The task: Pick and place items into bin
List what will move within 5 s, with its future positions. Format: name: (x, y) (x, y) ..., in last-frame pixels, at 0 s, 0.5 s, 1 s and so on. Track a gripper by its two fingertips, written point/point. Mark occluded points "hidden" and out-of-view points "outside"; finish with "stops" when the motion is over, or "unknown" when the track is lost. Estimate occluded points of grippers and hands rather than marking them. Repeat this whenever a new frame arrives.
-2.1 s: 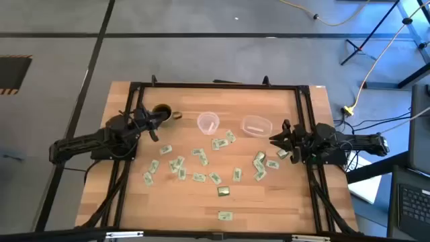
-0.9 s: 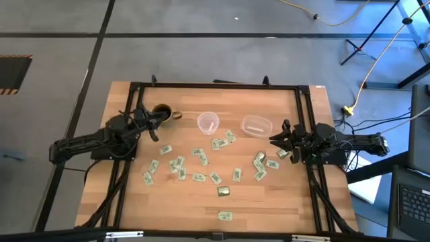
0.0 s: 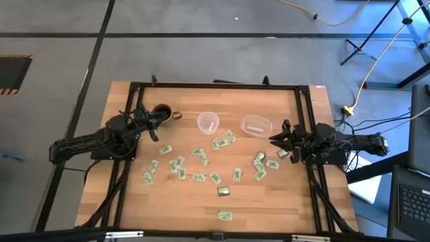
robot's right gripper: (270, 143)/(269, 139) (270, 141)/(270, 137) (270, 137)/(270, 134) (277, 139)/(278, 138) (277, 142)/(278, 141) (276, 143)/(279, 140) (283, 146)/(287, 145) (283, 149)/(286, 148) stops

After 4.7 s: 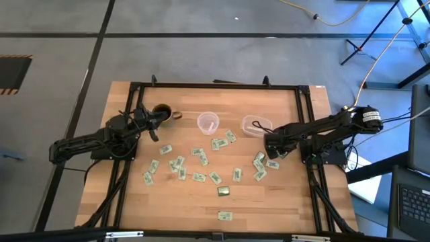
silver foil packet: (283, 153) (282, 153) (281, 149) hidden hidden hidden hidden hidden hidden (255, 126) (255, 126)
robot's right gripper: (282, 152)/(286, 151) (283, 152)/(284, 151) (284, 148)/(284, 148) (267, 129)/(267, 129) (258, 122)/(258, 122) (258, 123)/(258, 122) (256, 123)/(259, 120) (258, 138)/(260, 134) (260, 152)/(263, 149) (265, 154)/(268, 151) (261, 155)/(264, 153)

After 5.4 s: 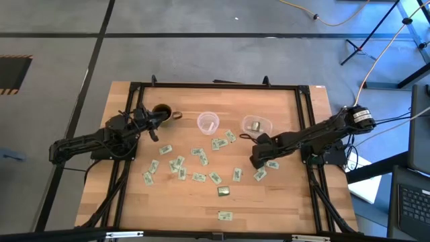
silver foil packet: hidden hidden hidden (261, 152) (257, 132) (257, 132) (257, 132) hidden hidden hidden hidden
robot's right gripper: (261, 156)/(263, 155) (263, 158)/(265, 157) (263, 157)/(263, 157) (261, 140)/(261, 140) (257, 125)/(257, 125) (257, 127)/(257, 127) (255, 126)/(255, 126) (256, 125)/(256, 125) (256, 125)/(256, 125) (255, 125)/(257, 124) (251, 129)/(253, 128)

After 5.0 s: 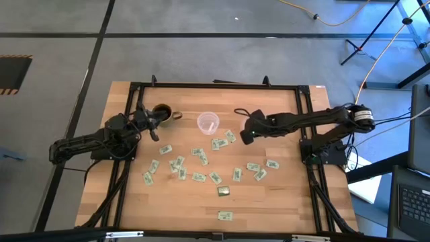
robot's left gripper: (166, 112)/(167, 114) (168, 116)/(169, 118) (169, 121)/(170, 124) (176, 128)/(176, 133) (210, 131)/(210, 136) (234, 130)/(234, 135) (235, 133)/(235, 138) (234, 136)/(233, 141) (233, 136)/(232, 141) (233, 138)/(233, 142) (233, 140)/(233, 142)
robot's right gripper: (250, 130)/(253, 129) (241, 137)/(242, 135) (237, 146)/(238, 143) (245, 150)/(247, 148) (257, 130)/(259, 127) (265, 130)/(267, 128) (265, 129)/(267, 127) (265, 128)/(267, 127) stops

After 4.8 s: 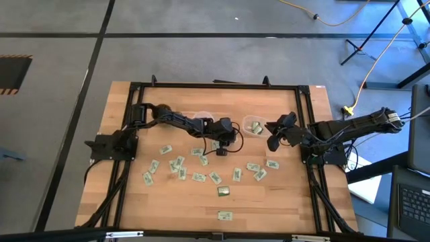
pale green packet: hidden hidden hidden hidden (230, 144) (230, 156) (230, 158) (230, 159) (230, 159) (225, 153) (215, 138)
robot's left gripper: (233, 139)/(233, 142) (233, 143)/(233, 143) (233, 145)/(233, 145) (237, 140)/(237, 140) (233, 146)/(233, 146) (231, 161)/(231, 161) (231, 161)/(230, 163) (229, 161)/(228, 163) (228, 161)/(228, 162) (224, 159)/(224, 159) (212, 128)/(212, 128)

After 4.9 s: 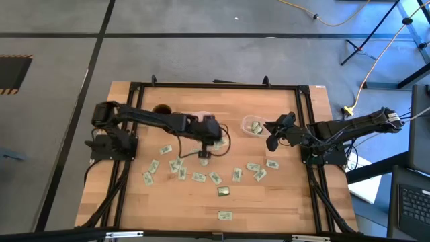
robot's left gripper: (217, 137)/(217, 137) (206, 121)/(206, 121) (205, 121)/(205, 122) (211, 122)/(211, 124) (225, 132)/(225, 137) (224, 138)/(223, 144) (223, 141)/(223, 147) (223, 143)/(223, 146) (225, 142)/(225, 143) (225, 141)/(225, 142) (225, 135)/(225, 136)

